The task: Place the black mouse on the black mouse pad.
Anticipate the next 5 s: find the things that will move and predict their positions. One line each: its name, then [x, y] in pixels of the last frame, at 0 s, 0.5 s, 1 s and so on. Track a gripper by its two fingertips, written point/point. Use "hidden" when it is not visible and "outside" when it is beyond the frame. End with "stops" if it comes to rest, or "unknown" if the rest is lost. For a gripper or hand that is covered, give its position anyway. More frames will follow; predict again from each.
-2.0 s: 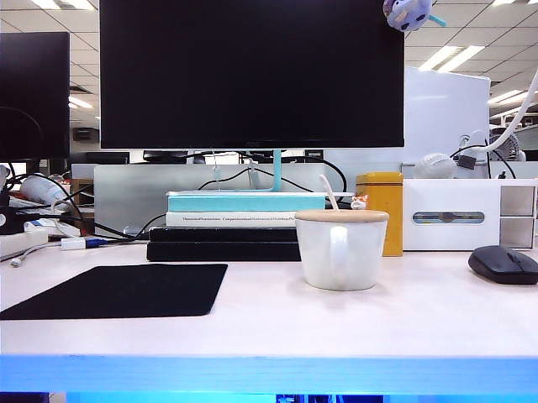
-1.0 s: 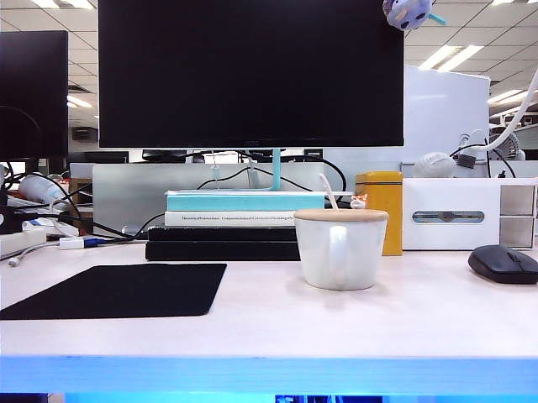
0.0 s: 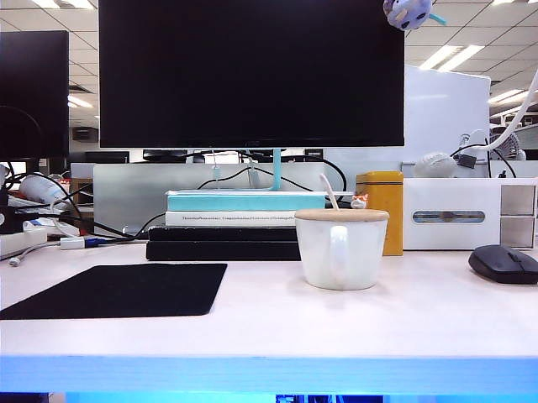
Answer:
black computer mouse: [504, 264] [504, 264] [504, 264] [504, 264] [504, 264] [504, 264] [504, 264] [504, 264] [504, 264] [506, 264] [510, 240]
robot's right gripper: outside [492, 57]/[495, 57] [488, 131]/[498, 134] [462, 191]/[530, 198] [461, 225]/[529, 230] [471, 246]/outside [469, 257]/[536, 258] [472, 272]/outside [470, 275]/[536, 276] [479, 275]/[528, 276] [484, 254]/[535, 254]

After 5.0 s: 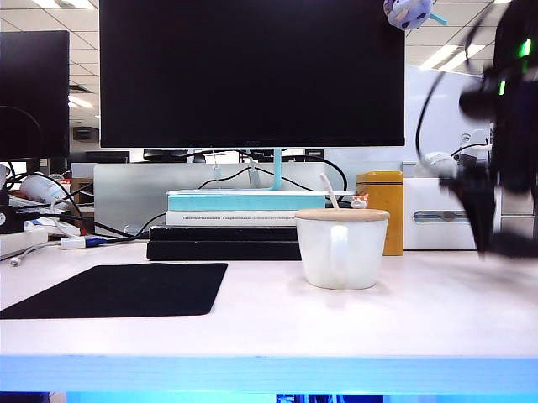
black computer mouse: [511, 242] [447, 121] [289, 58] [208, 123] [167, 180] [160, 224] [154, 258] [151, 266] stops
robot's right gripper: [484, 255]/[535, 256] [422, 129]/[466, 134] [250, 42]/[288, 65] [151, 111]/[193, 130] [133, 197]/[177, 205] [106, 240]/[154, 239] [117, 263]/[164, 260] [108, 262]/[172, 257] [179, 79]/[186, 79] outside outside

